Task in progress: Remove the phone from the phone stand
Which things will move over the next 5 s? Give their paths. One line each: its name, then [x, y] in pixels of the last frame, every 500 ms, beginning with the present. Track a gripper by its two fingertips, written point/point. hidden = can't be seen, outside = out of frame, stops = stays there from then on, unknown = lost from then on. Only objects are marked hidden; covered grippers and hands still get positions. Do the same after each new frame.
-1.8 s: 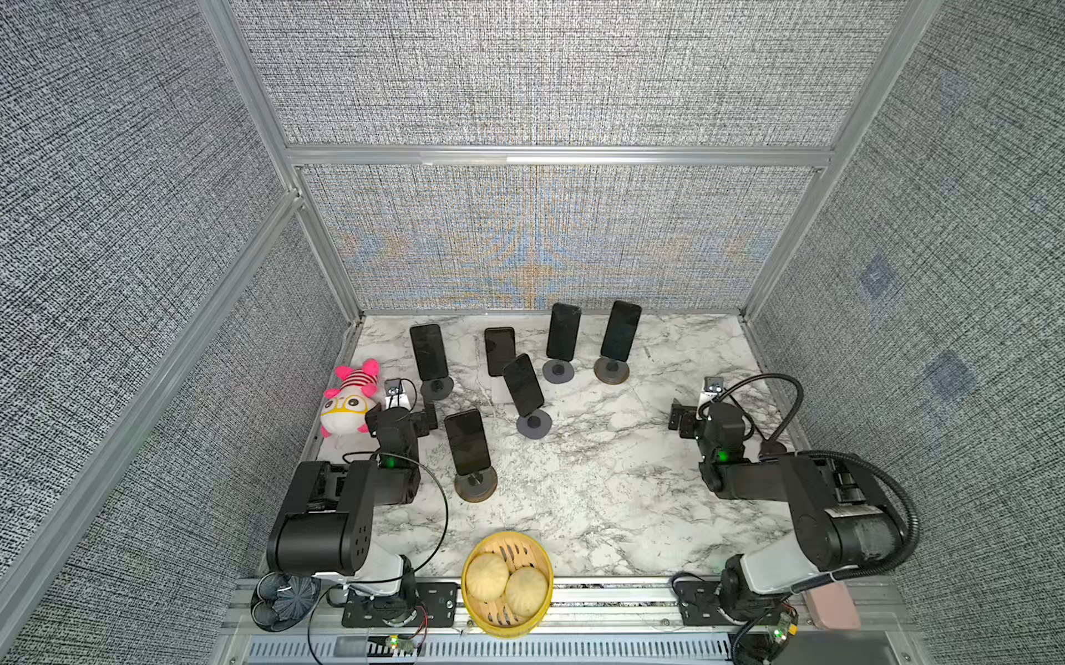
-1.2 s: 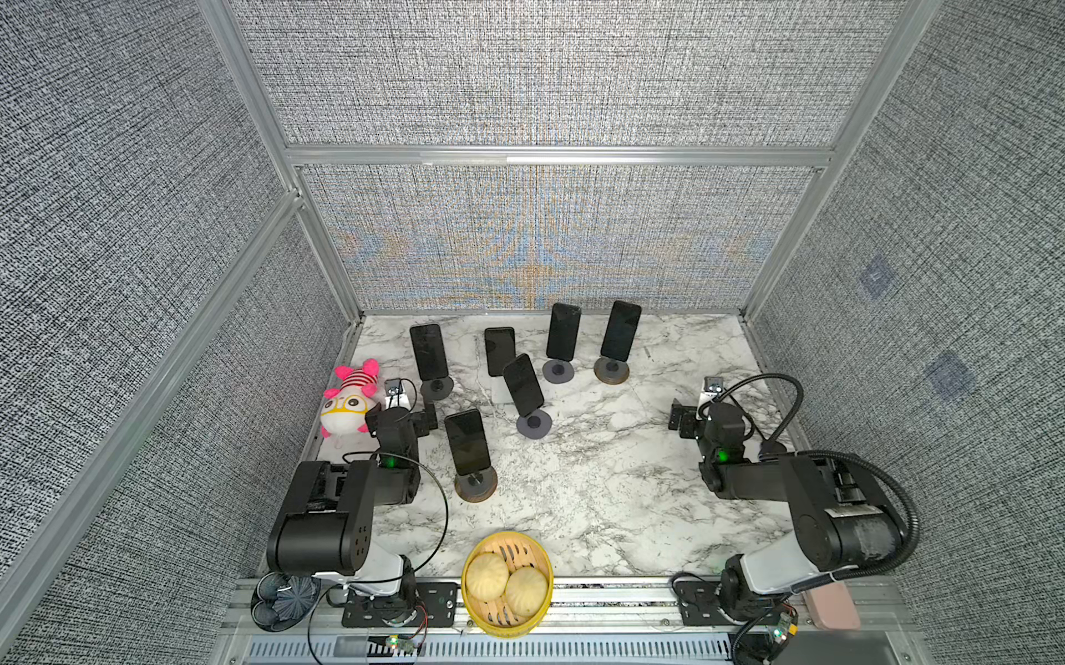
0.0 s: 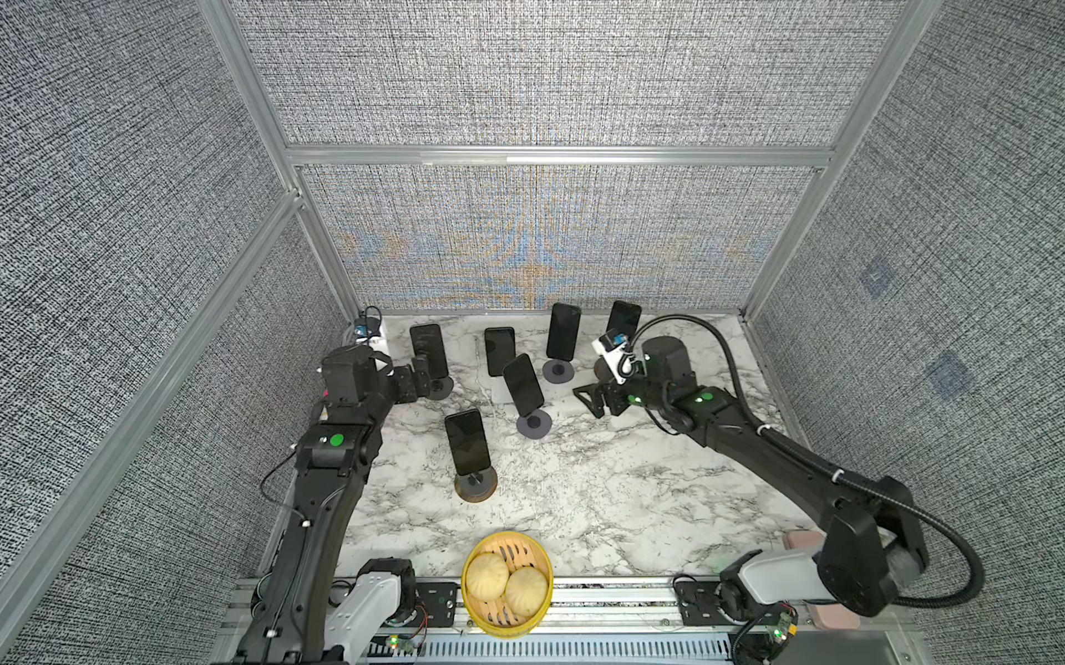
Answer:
black smartphone: [524, 384] [524, 384] [524, 384] [524, 384] [524, 384] [525, 380] [544, 374] [600, 385] [650, 409] [660, 418] [655, 417]
robot's left gripper: [376, 364]/[424, 358] [387, 383]/[431, 379] [381, 384]/[424, 378] stops
robot's right gripper: [576, 390]/[605, 369] [526, 410]/[550, 382] [507, 395]/[532, 369] [505, 390]/[531, 367] [507, 385]/[527, 368] [509, 381]/[529, 364] [521, 372]/[542, 356] [582, 371]/[608, 364] [643, 402]/[670, 403] [638, 409]/[663, 409] [637, 414]/[662, 414]

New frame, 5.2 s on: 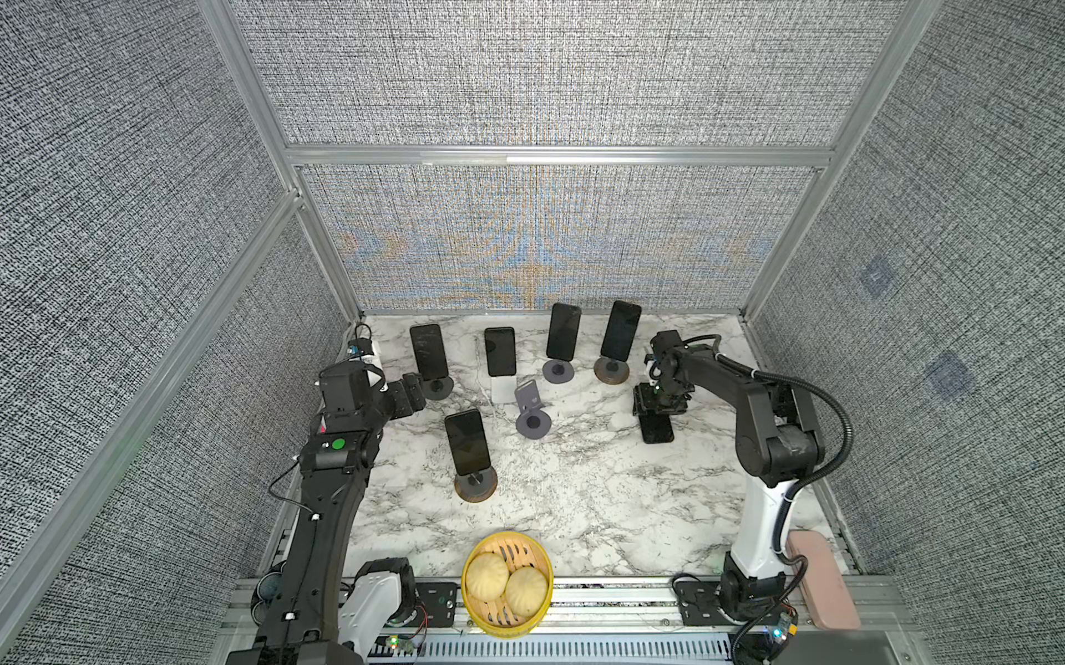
robot's left gripper: [381, 386]/[420, 378] [379, 387]/[418, 377] [378, 386]/[417, 377] [381, 386]/[420, 377] [390, 388]/[434, 381] [418, 409]/[468, 403] [438, 411]/[486, 403] [446, 421]/[491, 414] [447, 420]/[485, 414] stops
robot's right gripper: [637, 413]/[662, 413] [634, 407]/[663, 407] [634, 405]/[664, 406] [635, 397]/[673, 399] [634, 402]/[671, 405] [624, 415]/[660, 417] [620, 421]/[656, 425] stops

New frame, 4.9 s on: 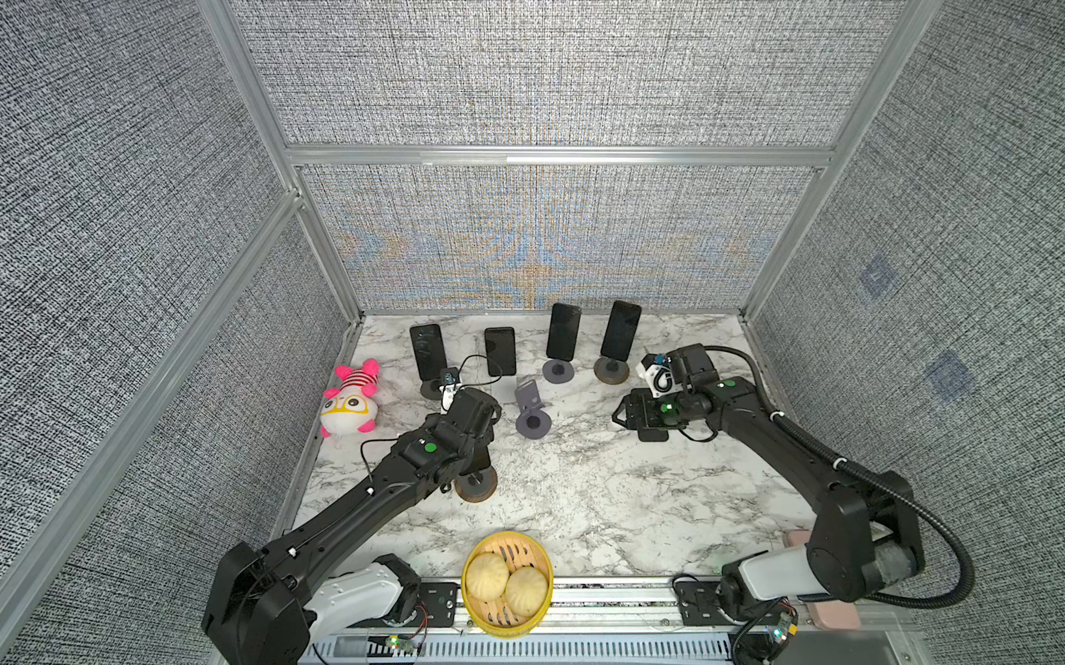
black smartphone: [468, 441] [473, 432] [485, 421] [505, 418] [512, 414] [518, 412] [529, 410] [608, 401] [638, 407] [634, 414] [628, 416]
robot's left gripper: [446, 418]/[480, 413] [452, 412]/[486, 408] [465, 400]/[498, 400] [484, 396]/[514, 394] [493, 394]/[522, 392] [491, 392]/[518, 389] [479, 381]/[520, 378] [460, 375]/[505, 378] [442, 389]/[487, 391] stops
robot's right gripper: [614, 418]/[647, 418] [611, 419]/[642, 418] [586, 421]/[605, 410] [540, 430]/[549, 411] [518, 416]/[525, 403] [517, 413]/[518, 412] [532, 404]/[533, 404] [618, 393]/[619, 393] [646, 404]/[647, 404] [641, 412]/[641, 412] [632, 411]/[633, 412]

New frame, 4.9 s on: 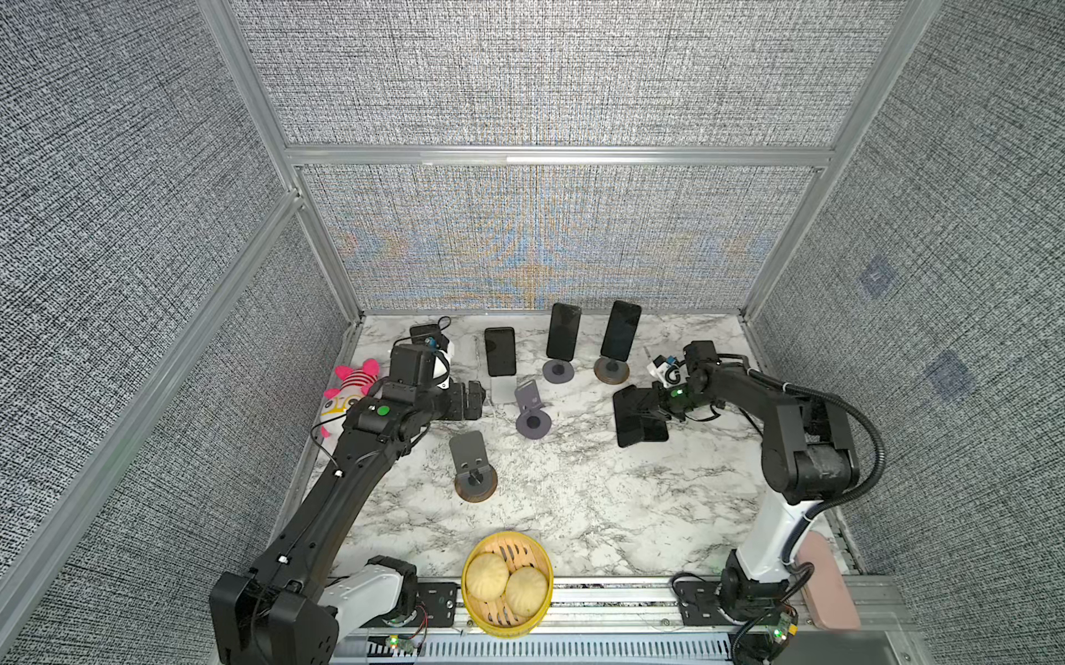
robot's right gripper: [634, 412]/[635, 412] [630, 412]/[632, 413] [630, 414]/[635, 417] [629, 414]/[635, 417] [632, 409]/[639, 412] [630, 443]/[639, 444] [621, 451]/[629, 452] [619, 444]/[627, 445] [603, 417]/[610, 418] stops

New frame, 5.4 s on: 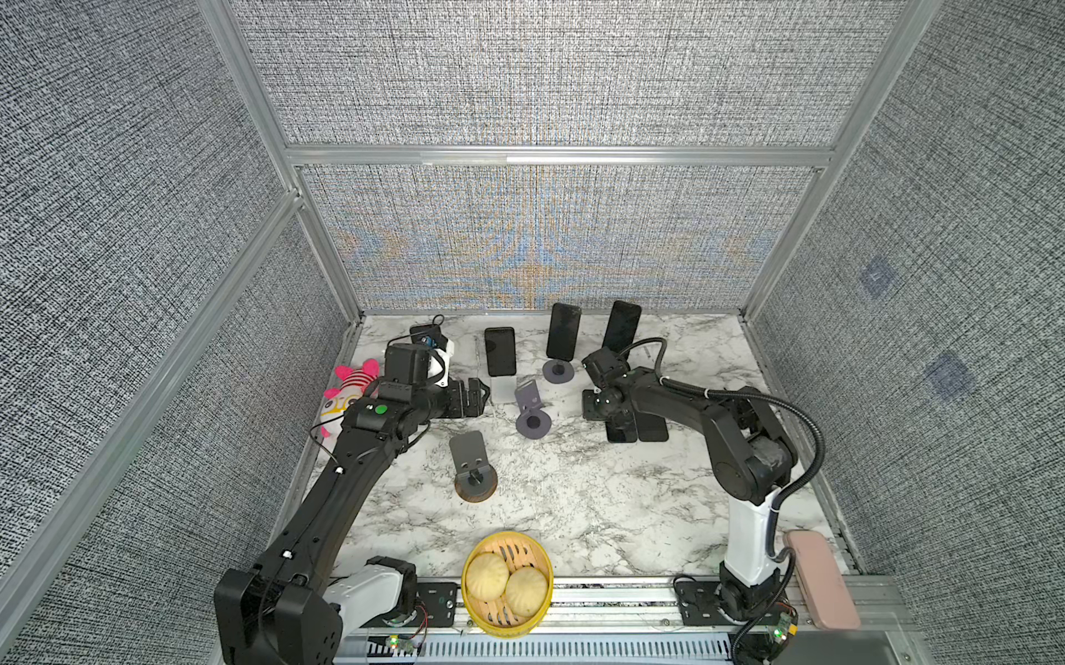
black smartphone: [429, 352] [429, 352] [429, 352] [429, 352] [429, 352] [429, 352] [429, 352] [429, 352] [428, 350] [429, 347] [474, 381]
robot's left gripper: [448, 392]/[488, 391] [448, 392]/[488, 391] [449, 392]/[489, 391] [441, 387]/[483, 386] [409, 357]/[454, 353] [402, 347]/[443, 342] [405, 342]/[445, 337] [413, 341]/[442, 336] [412, 341]/[441, 336] [406, 330]/[437, 324] [458, 359]/[482, 353]
robot's right gripper: [593, 411]/[600, 411] [593, 411]/[600, 411] [597, 410]/[604, 410] [595, 401]/[606, 401] [594, 415]/[617, 414] [604, 427]/[628, 426] [608, 429]/[632, 428] [607, 432]/[630, 430] [606, 432]/[630, 431] [593, 424]/[613, 420] [571, 418]/[585, 412]

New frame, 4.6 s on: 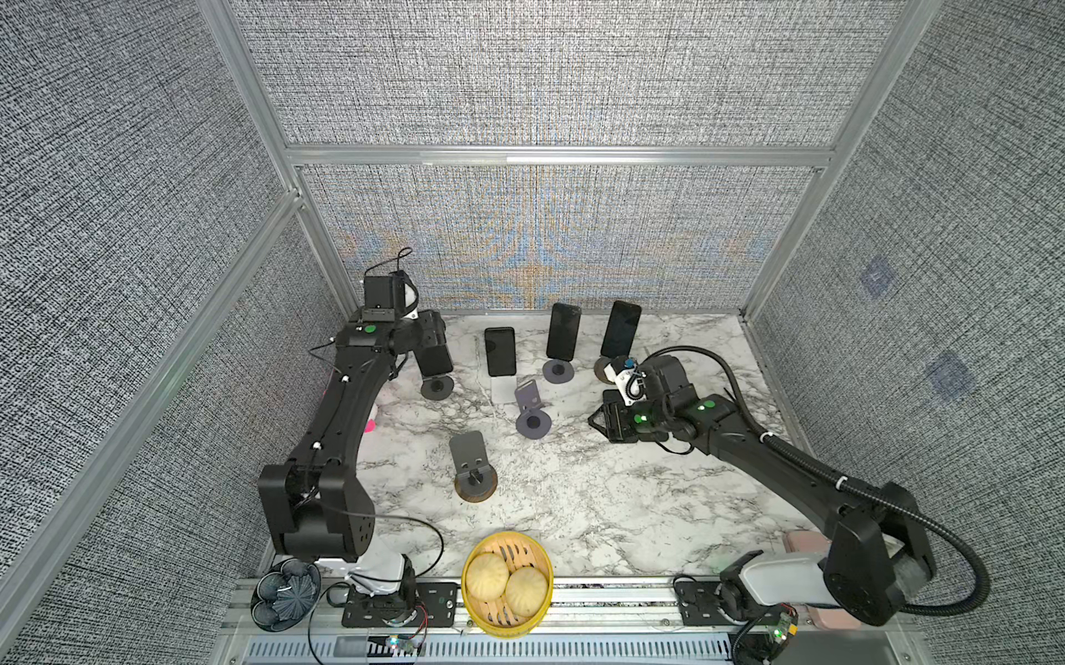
black smartphone: [431, 347] [484, 389] [500, 399] [508, 404] [508, 404] [511, 405] [553, 401] [603, 404] [612, 410] [602, 411] [596, 411]
robot's left gripper: [411, 332]/[442, 326] [473, 371]/[495, 365] [500, 388]/[519, 383] [500, 386]/[518, 381] [498, 385]/[517, 381] [495, 386]/[521, 380] [492, 383]/[518, 377] stops
robot's right gripper: [590, 421]/[609, 416] [564, 414]/[577, 408] [526, 411]/[539, 405] [516, 413]/[526, 409] [517, 411]/[519, 411] [520, 413]/[520, 412] [556, 408]/[557, 408] [625, 415]/[626, 415] [621, 423]/[621, 423] [611, 418]/[612, 418] [606, 420]/[607, 420]

